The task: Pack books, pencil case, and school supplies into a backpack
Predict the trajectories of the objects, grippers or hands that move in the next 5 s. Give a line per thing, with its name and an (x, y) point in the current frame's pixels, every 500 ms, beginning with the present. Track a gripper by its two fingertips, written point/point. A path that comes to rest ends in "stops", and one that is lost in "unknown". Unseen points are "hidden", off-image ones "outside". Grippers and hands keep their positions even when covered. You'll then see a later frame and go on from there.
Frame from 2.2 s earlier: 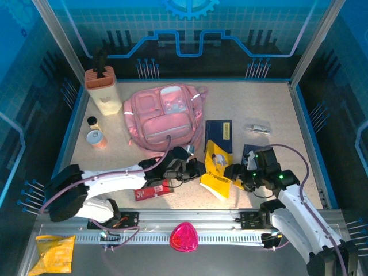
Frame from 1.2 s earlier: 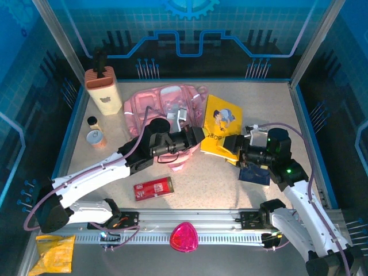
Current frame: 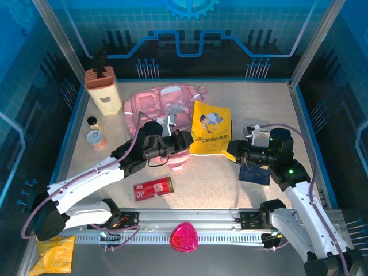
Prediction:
yellow picture book: (211, 129) (221, 136) (228, 141) (226, 141) (218, 140) (200, 138) (180, 131) (172, 126) (170, 122) (170, 121) hidden
pink backpack: (166, 123) (166, 123) (166, 123) (165, 123) (167, 123) (170, 125) (172, 125) (172, 126) (172, 127) (172, 128) (169, 130)
robot's left gripper: (193, 136)/(194, 136) (176, 135)/(185, 137) (176, 129)/(185, 138) (180, 131)/(181, 133) (175, 111)/(175, 111) (171, 104)/(172, 105) (171, 99)/(171, 99) (170, 100)/(170, 100) (170, 100)/(170, 100) (168, 101)/(168, 102) (167, 109)/(167, 109)
robot's right gripper: (222, 146)/(222, 148) (229, 148)/(229, 149) (233, 153)/(234, 153) (232, 152)/(233, 153) (227, 150)/(228, 151) (211, 148)/(212, 148) (187, 143)/(188, 143) (173, 129)/(177, 130) (173, 142)/(179, 142) (176, 133)/(179, 133) (188, 140)/(194, 140)

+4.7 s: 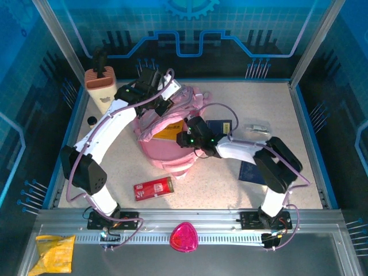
robot's left gripper: (167, 102)/(167, 102) (163, 112)/(168, 116) (199, 129)/(209, 132) (217, 145)/(223, 145) (211, 141)/(215, 141) (209, 144)/(212, 144) stops
robot's right gripper: (179, 135)/(182, 135) (200, 140)/(209, 141) (232, 142)/(245, 148) (234, 145)/(244, 151) (229, 142)/(237, 146) (226, 143)/(234, 147) (224, 138)/(233, 142) (226, 139)/(235, 143) (224, 144)/(232, 147) (225, 140)/(231, 142) (229, 141)/(229, 141)

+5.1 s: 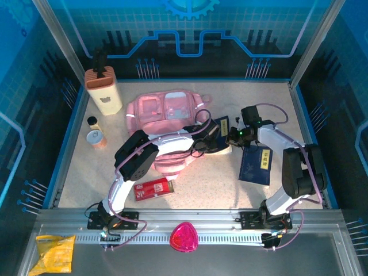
navy book with yellow label: (218, 135) (227, 132) (204, 129) (183, 130) (174, 130) (174, 129) (176, 130) (181, 132) (199, 138) (217, 145) (219, 147)
robot's left gripper: (209, 145)/(213, 144) (193, 138)/(204, 133) (168, 134)/(179, 123) (168, 129)/(173, 118) (167, 120)/(167, 119) (172, 117)/(173, 117) (172, 119)/(173, 118) (173, 122)/(174, 121) (161, 134)/(171, 133) (162, 138)/(175, 145) (174, 136)/(184, 147)
robot's right gripper: (229, 141)/(229, 141) (232, 132)/(232, 132) (212, 132)/(212, 132) (188, 134)/(188, 134) (189, 138)/(190, 139) (186, 141)/(196, 145) (189, 138)/(193, 142) (193, 144)/(193, 145) (211, 147)/(212, 147) (225, 157)/(226, 157) (227, 156)/(228, 157)

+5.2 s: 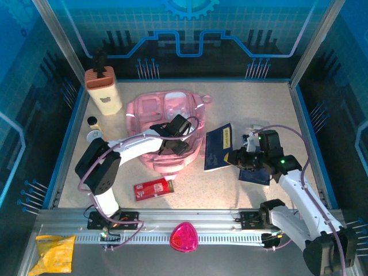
navy book with yellow label: (219, 147) (220, 150) (198, 153) (189, 145) (182, 137) (175, 128) hidden hidden hidden hidden hidden
navy book with yellow label: (256, 165) (256, 165) (256, 165) (256, 165) (256, 165) (256, 165) (256, 165) (256, 165) (256, 165) (252, 164) (244, 163)
robot's left gripper: (175, 136)/(183, 146) (180, 130)/(180, 130) (176, 114)/(177, 114) (178, 111)/(178, 111) (177, 110)/(177, 110) (177, 111)/(177, 111) (177, 118)/(178, 118) (179, 127)/(190, 131) (183, 151)/(194, 151) (189, 154)/(201, 154) (179, 155)/(194, 156)
robot's right gripper: (226, 157)/(227, 157) (227, 159)/(228, 160) (208, 161)/(209, 162) (184, 143)/(185, 143) (177, 132)/(185, 135) (178, 142)/(181, 143) (190, 148)/(199, 148) (232, 149)/(249, 155) (256, 154)/(274, 167) (260, 154)/(275, 167) (239, 156)/(254, 165)

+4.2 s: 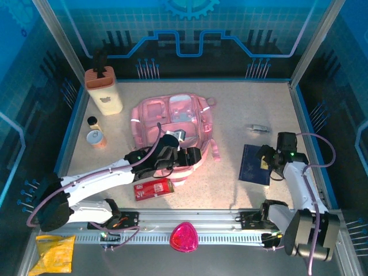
navy book with yellow label: (256, 165) (248, 164) (240, 163) (236, 162) (236, 162) (236, 162) (236, 162) (236, 161) (236, 161) (233, 154) (217, 144)
robot's left gripper: (188, 153)/(199, 153) (183, 154)/(197, 154) (192, 157)/(207, 158) (215, 163)/(225, 164) (222, 165)/(229, 165) (221, 164)/(226, 165) (221, 164)/(226, 164) (221, 164)/(226, 164) (220, 163)/(227, 164) (196, 147)/(211, 145) (192, 144)/(204, 136)
robot's right gripper: (263, 154)/(280, 168) (252, 154)/(267, 165) (237, 155)/(253, 164) (245, 166)/(255, 173) (243, 169)/(250, 175) (241, 168)/(247, 172) (243, 166)/(248, 170) (244, 168)/(247, 169) (245, 167)/(245, 167) (243, 155)/(243, 155) (225, 146)/(225, 146)

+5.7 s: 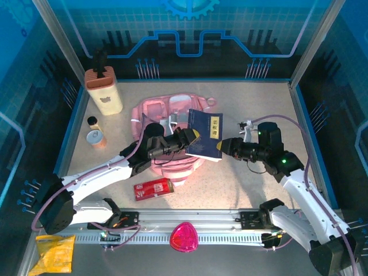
navy book with yellow label: (205, 135) (205, 130) (207, 129) (216, 134) (229, 141) (232, 147) (232, 147) (228, 148) (223, 150) (198, 141) (179, 134)
robot's left gripper: (197, 134)/(198, 133) (199, 128)/(200, 127) (196, 130)/(197, 129) (182, 137)/(192, 135) (165, 135)/(180, 143) (170, 135)/(182, 148) (178, 139)/(186, 149) (183, 136)/(183, 136) (177, 120)/(177, 120) (176, 114)/(176, 114) (176, 113)/(176, 113)
robot's right gripper: (218, 144)/(221, 145) (210, 142)/(217, 150) (212, 141)/(213, 143) (219, 146)/(219, 147) (234, 154)/(235, 155) (237, 159)/(238, 160) (237, 159)/(238, 159) (236, 158)/(238, 159) (230, 161)/(231, 162) (203, 160)/(204, 161) (182, 139)/(184, 141)

